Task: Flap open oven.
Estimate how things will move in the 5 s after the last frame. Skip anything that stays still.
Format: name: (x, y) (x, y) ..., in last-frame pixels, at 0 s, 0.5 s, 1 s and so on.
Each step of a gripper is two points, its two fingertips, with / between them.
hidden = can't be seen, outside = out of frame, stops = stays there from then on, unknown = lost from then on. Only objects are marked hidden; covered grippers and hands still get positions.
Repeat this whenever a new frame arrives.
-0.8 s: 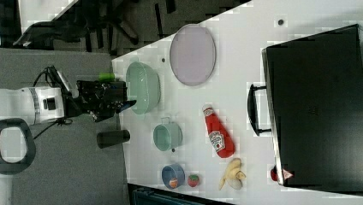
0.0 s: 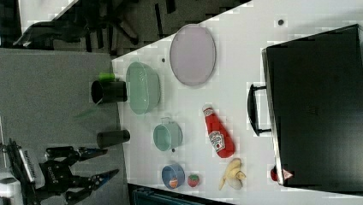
blue oven door with black handle: (268, 109) (268, 109) (268, 109) (268, 109) (268, 109) (268, 109) (266, 109) (261, 108) (255, 108) stops
black two-finger gripper: (107, 151)/(119, 170) (136, 149)/(141, 158) (169, 137)/(174, 141) (200, 125)/(205, 128) (224, 120)/(230, 122) (249, 115)/(255, 116) (260, 112)/(265, 112) (250, 110)/(254, 111) (240, 109)/(243, 109) stops

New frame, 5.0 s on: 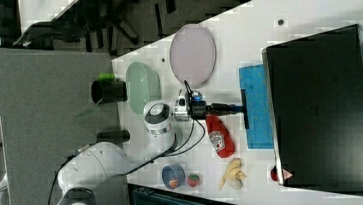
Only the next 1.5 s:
black two-finger gripper: (244, 109)/(246, 109) (219, 100)/(222, 102) (195, 91)/(198, 94) (174, 83)/(176, 87)

